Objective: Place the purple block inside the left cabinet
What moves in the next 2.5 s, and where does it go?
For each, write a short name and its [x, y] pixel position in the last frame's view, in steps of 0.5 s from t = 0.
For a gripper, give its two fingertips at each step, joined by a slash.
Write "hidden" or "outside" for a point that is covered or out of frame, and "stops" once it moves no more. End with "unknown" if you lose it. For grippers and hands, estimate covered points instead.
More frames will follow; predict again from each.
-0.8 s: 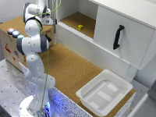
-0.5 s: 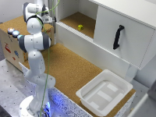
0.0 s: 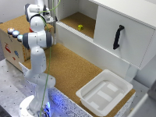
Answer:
gripper: [46, 23]/[37, 24] [46, 24]/[38, 25] [43, 25]/[40, 25] [45, 22]/[42, 22] [56, 22]/[53, 21] [63, 23]/[61, 22]

